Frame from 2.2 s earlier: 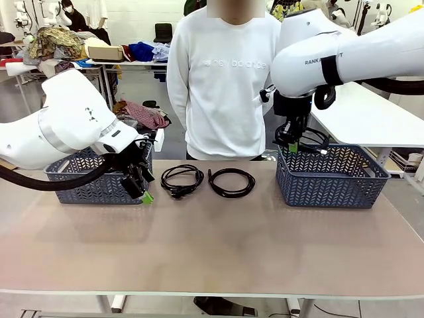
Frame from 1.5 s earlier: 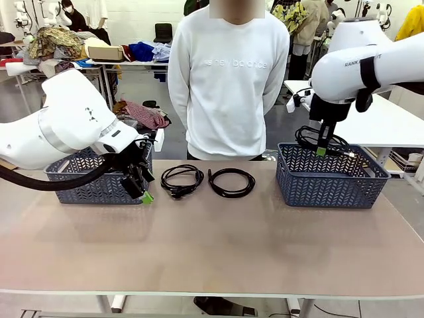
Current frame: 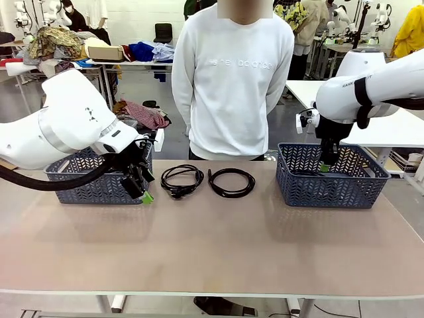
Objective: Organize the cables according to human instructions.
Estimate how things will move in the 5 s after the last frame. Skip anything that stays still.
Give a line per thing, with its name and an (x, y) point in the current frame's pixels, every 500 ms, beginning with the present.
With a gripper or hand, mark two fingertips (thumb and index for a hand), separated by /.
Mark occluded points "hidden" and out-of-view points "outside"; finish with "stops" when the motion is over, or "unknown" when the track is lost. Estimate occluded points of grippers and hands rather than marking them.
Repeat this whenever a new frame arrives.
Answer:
robot's right gripper: (322, 161)/(324, 172) (325, 150)/(327, 166) (326, 147)/(327, 162) (326, 148)/(326, 163) (326, 143)/(320, 157) (321, 156)/(311, 168) (309, 171)/(298, 184) (300, 180)/(290, 196) stops

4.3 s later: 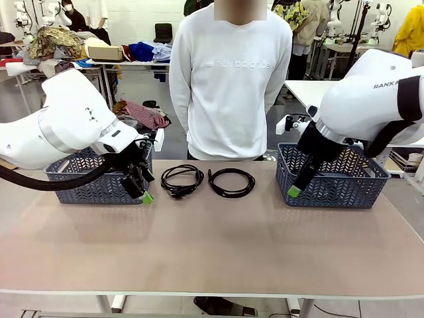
hand on the left: outside (183, 166)/(179, 173) (182, 167)/(178, 174) (181, 166)/(177, 174) (185, 165)/(181, 173) (188, 165)/(185, 172) stops
robot's right gripper: (301, 180)/(291, 195) (301, 180)/(291, 195) (301, 180)/(291, 195) (301, 180)/(291, 195) (296, 181)/(285, 195) (267, 177)/(251, 187) (252, 172)/(234, 181) (250, 172)/(231, 181) (250, 172)/(231, 181) (245, 176)/(225, 183) (233, 181)/(211, 185)

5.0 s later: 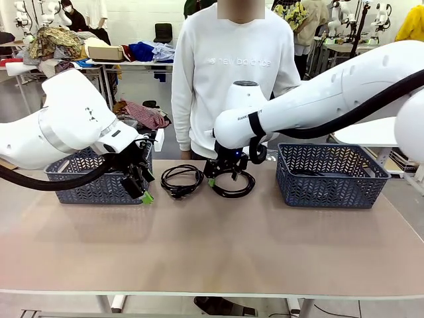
coiled black cable: (232, 183) (232, 183) (232, 183) (232, 183) (232, 183) (232, 183) (236, 182) (239, 182) (241, 176) (244, 160) (252, 145)
robot's right gripper: (233, 181)/(211, 185) (231, 181)/(209, 185) (229, 182)/(207, 186) (229, 183)/(207, 187) (229, 183)/(207, 186) (226, 185)/(210, 187) (222, 185)/(215, 186) (219, 185)/(218, 185) (222, 180)/(219, 180) (223, 164)/(220, 164) (244, 156)/(243, 157)

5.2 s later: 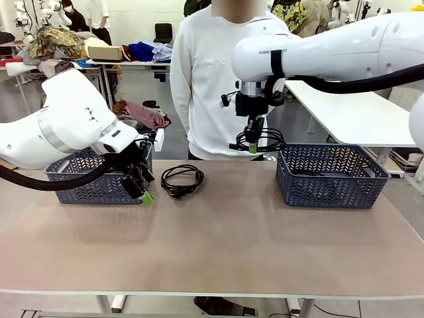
coiled black cable: (260, 140) (266, 138) (266, 139) (287, 140) (308, 141) (315, 145) (318, 150) (321, 160) (320, 173) stops
robot's right gripper: (254, 152)/(252, 153) (260, 150)/(259, 152) (260, 151)/(259, 153) (276, 145)/(275, 146) (304, 151)/(303, 152) (319, 157)/(319, 159) (322, 163)/(322, 164) (322, 167)/(322, 169) (322, 165)/(323, 173) (323, 157)/(324, 168) (324, 157)/(324, 168)

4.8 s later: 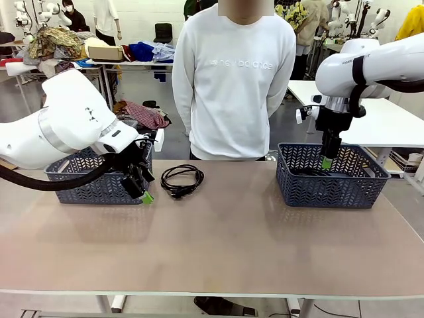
robot's right gripper: (324, 158)/(325, 168) (324, 157)/(324, 168) (321, 152)/(318, 163) (311, 158)/(306, 172) (292, 180)/(285, 196) (288, 186)/(282, 202) (288, 186)/(282, 203) (288, 186)/(282, 203) (288, 186)/(282, 203) (288, 186)/(282, 203) (285, 182)/(281, 200)

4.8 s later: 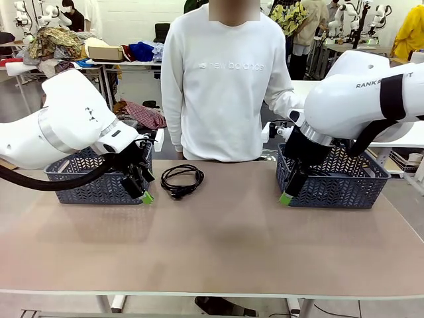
robot's right gripper: (288, 186)/(282, 203) (269, 173)/(272, 192) (235, 168)/(247, 184) (226, 165)/(241, 179) (226, 165)/(240, 179) (222, 167)/(236, 182) (207, 173)/(222, 187) (198, 173)/(212, 185) (193, 177)/(208, 188) (194, 180)/(208, 190) (193, 181)/(207, 191)

